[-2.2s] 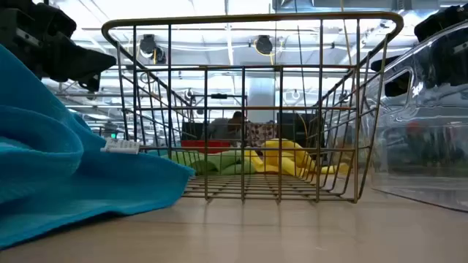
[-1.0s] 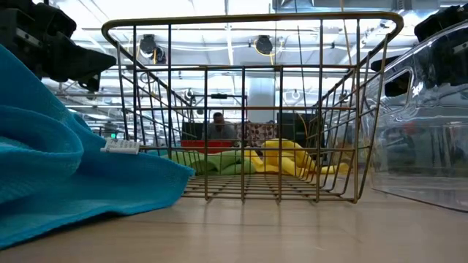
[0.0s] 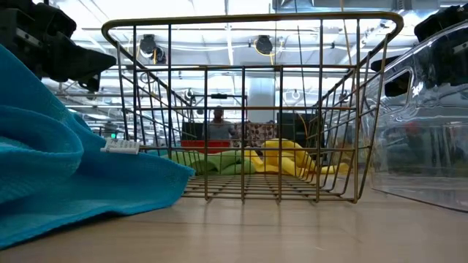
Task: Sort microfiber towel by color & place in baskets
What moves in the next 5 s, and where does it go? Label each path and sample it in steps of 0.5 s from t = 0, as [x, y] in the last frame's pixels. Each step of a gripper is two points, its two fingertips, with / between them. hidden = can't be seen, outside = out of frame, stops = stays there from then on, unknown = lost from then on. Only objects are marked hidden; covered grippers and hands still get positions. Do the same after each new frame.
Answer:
robot's left gripper: [115, 64]/[114, 63] [115, 64]/[114, 63] [118, 34]/[117, 33] outside outside [152, 13]/[152, 10] [141, 34]/[141, 27] [121, 62]/[121, 55] [84, 102]/[86, 99] [82, 137]/[84, 143] [65, 169]/[67, 175]
robot's right gripper: [371, 68]/[371, 68] [371, 67]/[371, 67] [366, 68]/[366, 68] [371, 28]/[371, 28] outside [337, 29]/[337, 29] [334, 34]/[334, 35] [329, 34]/[328, 41] [322, 50]/[320, 58] [325, 56]/[323, 63] [333, 64]/[331, 72]

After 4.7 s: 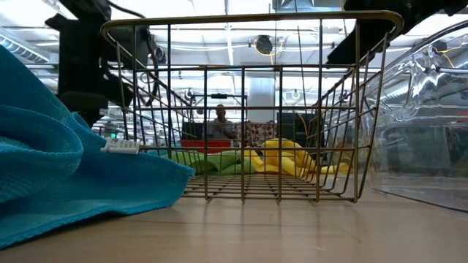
green microfiber towel: hidden hidden hidden [117, 118] [137, 73] [165, 47] [182, 35] [237, 32] [287, 30] [316, 29] [308, 33]
robot's left gripper: [75, 149]/[78, 155] [63, 172]/[66, 177] [69, 170]/[69, 170] [123, 89]/[123, 89] [154, 25]/[154, 25] outside outside outside outside outside outside
robot's right gripper: [328, 61]/[327, 68] [332, 61]/[329, 69] [331, 60]/[329, 68] [315, 16]/[312, 29] outside outside [179, 17]/[198, 19] [213, 7]/[214, 8] outside outside outside

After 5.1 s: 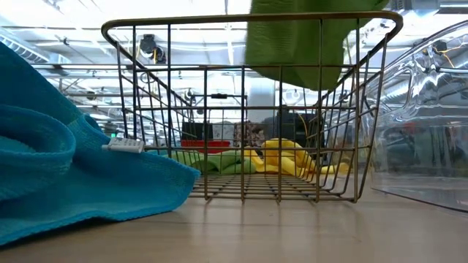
green microfiber towel: [304, 34] [292, 34] [298, 39] [290, 40] [288, 42] [284, 50] [279, 58] [264, 53] [250, 53] [227, 44] [228, 42]
robot's right gripper: outside outside outside [276, 4]/[276, 4] [278, 3]/[278, 4] [320, 5]/[316, 14] [299, 19]/[299, 20] outside [263, 5]/[265, 14] outside outside

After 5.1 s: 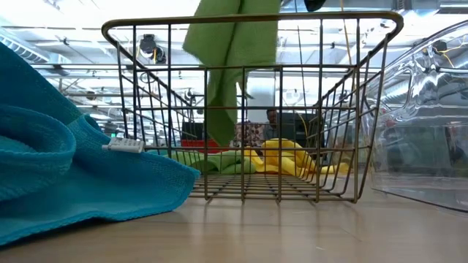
green microfiber towel: [231, 42] [245, 37] [235, 35] [231, 29] [227, 23] [221, 15] [233, 7] [251, 7] [265, 12] [262, 14] [244, 10]
robot's left gripper: outside [255, 6]/outside outside outside outside outside outside outside outside outside outside
robot's right gripper: outside outside outside [325, 15]/[325, 23] outside outside outside outside outside outside outside

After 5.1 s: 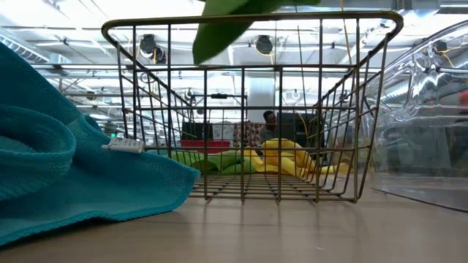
green microfiber towel: [240, 9] [263, 6] [271, 11] [272, 28] [284, 38] [300, 39] [347, 48] [386, 71] [392, 92] [387, 105] [385, 119]
robot's left gripper: outside outside outside outside [282, 13]/[281, 11] [278, 34]/[276, 25] [258, 60]/[258, 54] [252, 68]/[252, 60] [255, 61]/[255, 52] [257, 59]/[257, 51] [256, 65]/[254, 58]
robot's right gripper: outside outside outside [289, 9]/[293, 17] [282, 18]/[282, 20] [297, 24]/[297, 25] [359, 31]/[359, 31] [392, 55]/[392, 55] [389, 70]/[389, 70] [387, 84]/[387, 84] [384, 105]/[384, 105]

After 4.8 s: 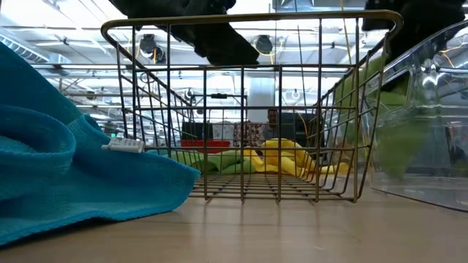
green microfiber towel: [384, 113] [387, 128] [388, 133] [393, 152] [399, 153] [401, 156] [401, 159] stops
robot's left gripper: [257, 64]/[256, 57] [257, 63]/[255, 56] [257, 63]/[255, 55] [259, 59]/[257, 51] [259, 57]/[257, 48] [259, 58]/[256, 49] [259, 57]/[256, 48] [250, 67]/[250, 63] [219, 85]/[220, 90] [194, 134]/[192, 134] [188, 175]/[183, 175]
robot's right gripper: [379, 94]/[379, 94] [383, 107]/[383, 107] [379, 110]/[380, 110] [386, 103]/[386, 102] [398, 100]/[397, 100] [391, 143]/[391, 143] [405, 135]/[405, 135] [396, 131]/[396, 131] [391, 105]/[391, 105] [396, 95]/[396, 95] [401, 97]/[401, 97]

